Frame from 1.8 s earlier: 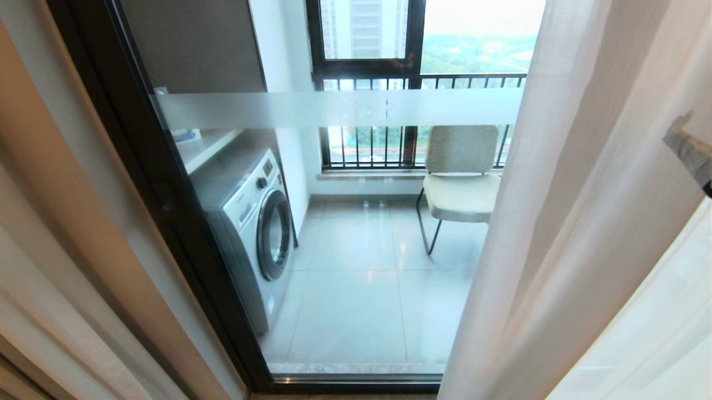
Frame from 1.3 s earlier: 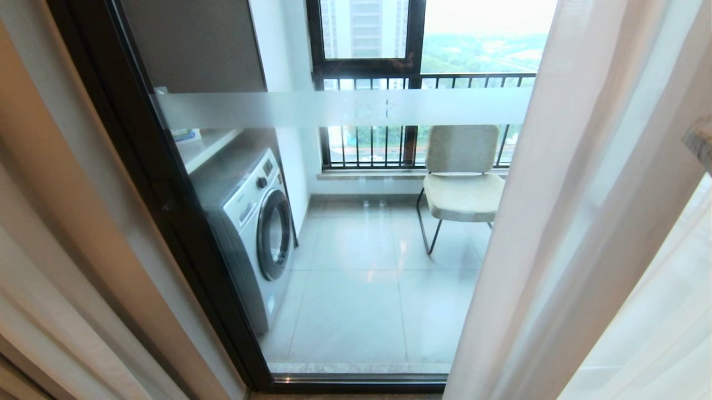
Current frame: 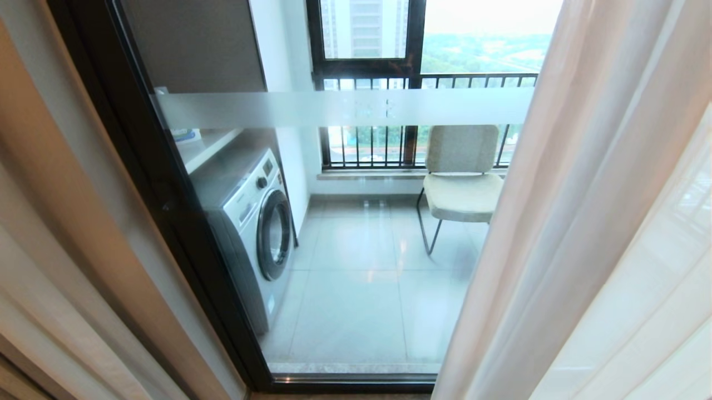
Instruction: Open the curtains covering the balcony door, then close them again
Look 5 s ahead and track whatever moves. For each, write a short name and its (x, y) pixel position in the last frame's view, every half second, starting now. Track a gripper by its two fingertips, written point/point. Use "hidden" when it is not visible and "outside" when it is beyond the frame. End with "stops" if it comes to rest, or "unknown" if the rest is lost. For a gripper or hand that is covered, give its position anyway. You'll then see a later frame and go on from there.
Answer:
white sheer curtain: (58, 324) (58, 324) (58, 324) (58, 324) (58, 324) (58, 324) (58, 324) (59, 322) (65, 304) (73, 282) (77, 270)
white sheer curtain: (604, 219) (602, 219) (601, 219) (600, 219) (601, 219) (603, 219) (605, 220) (607, 221) (617, 233) (635, 257) (641, 277)

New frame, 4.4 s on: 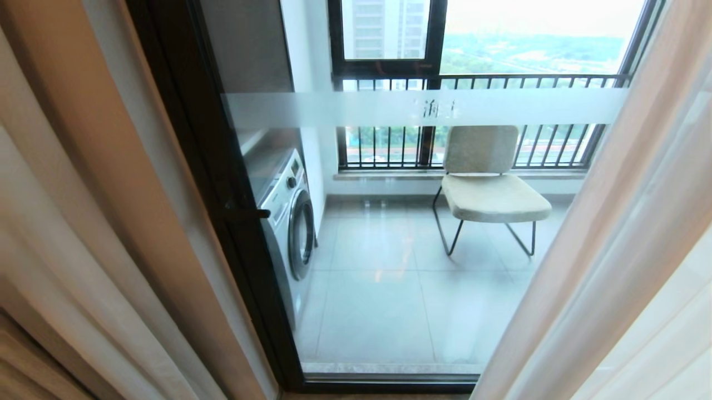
white sheer curtain: (72, 284) (76, 272) (78, 267) stops
white sheer curtain: (634, 253) (640, 273) (643, 282) stops

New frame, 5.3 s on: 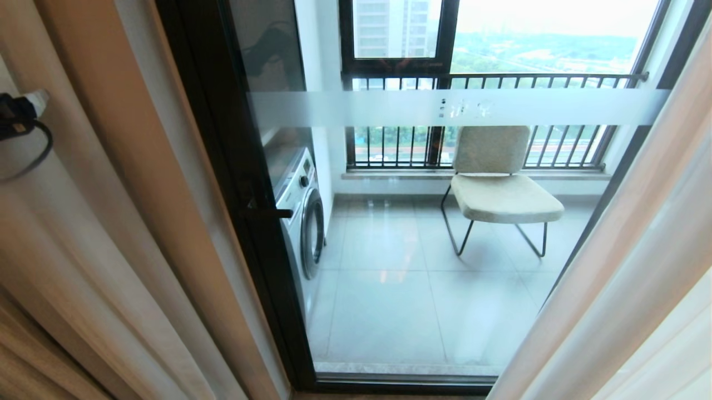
white sheer curtain: (79, 264) (84, 253) (88, 245) (92, 239) (98, 232) (107, 226) (116, 221) (118, 219) (115, 218) (117, 219) (124, 220)
white sheer curtain: (643, 282) (643, 282) (643, 282) (643, 282) (643, 282) (643, 282) (643, 282) (637, 265) (620, 237) (595, 218) (568, 207)
left gripper: (47, 94)/(24, 96) (67, 89)/(45, 91) (63, 88)/(52, 89) (63, 81)/(57, 80) (91, 63)/(86, 62) (122, 53)/(117, 50) (139, 54)/(134, 51) (147, 59)/(143, 55) (149, 62)/(144, 59) stops

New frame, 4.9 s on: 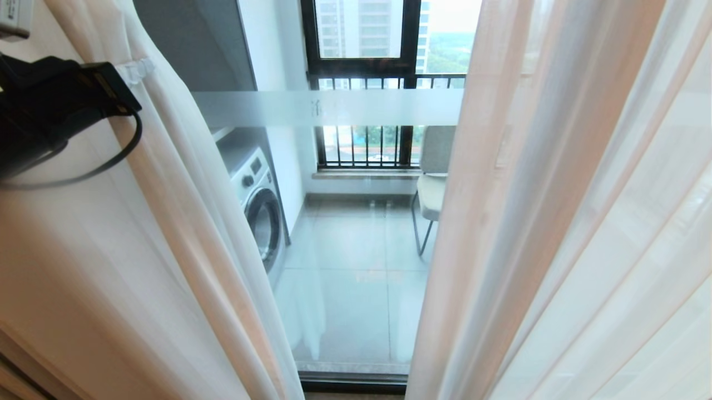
white sheer curtain: (122, 220) (126, 220) (128, 218) (130, 218) (127, 220) (126, 222) (133, 222) (133, 222) (130, 221) (146, 214) (170, 206)
white sheer curtain: (575, 209) (549, 203) (522, 198) (499, 195) (484, 194) (476, 193) (481, 192) (479, 190) (475, 189) (481, 190) (493, 193)
left gripper: (152, 64)/(148, 61) (159, 66)/(154, 62) (167, 67)/(163, 63) (167, 66)/(163, 61) (149, 64)/(144, 59) (138, 60)/(134, 55) (141, 57)/(137, 52) (141, 55)/(137, 50) (148, 47)/(144, 42) (201, 23)/(196, 18) (288, 5)/(283, 3)

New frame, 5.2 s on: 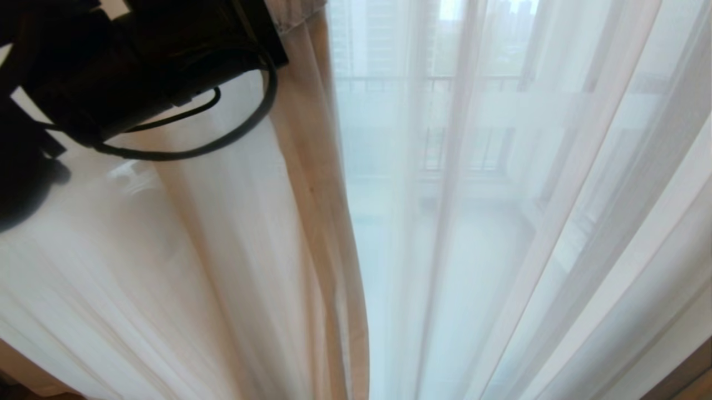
white sheer curtain: (180, 202) (202, 201) (197, 203) (172, 208) (156, 211) (147, 213) (137, 215) (138, 215) (135, 216) (144, 210) (145, 213)
white sheer curtain: (498, 194) (508, 194) (507, 194) (494, 193) (487, 192) (484, 191) (481, 190) (481, 190) (481, 190) (487, 191) (491, 192)
left gripper: (328, 0)/(323, 0) (372, 26)/(369, 21) (354, 46)/(351, 40) (294, 51)/(290, 47) (253, 59)/(248, 56) (225, 72)/(218, 69) (196, 84)/(189, 82) (207, 105)/(193, 101) (196, 110)/(178, 114) (160, 132)/(145, 134) (132, 167)/(85, 167)

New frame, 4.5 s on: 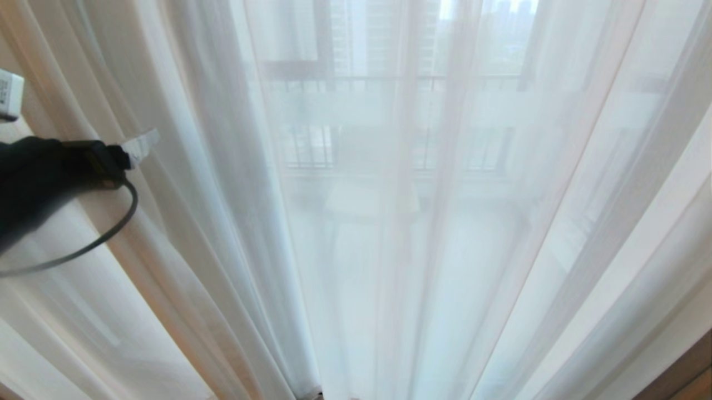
left gripper: (158, 133)/(142, 136) (130, 169)/(81, 169) (107, 199)/(34, 197) (96, 197)/(26, 205) (74, 208)/(10, 221) (54, 266)/(0, 276) (40, 344)/(0, 352) outside outside outside outside

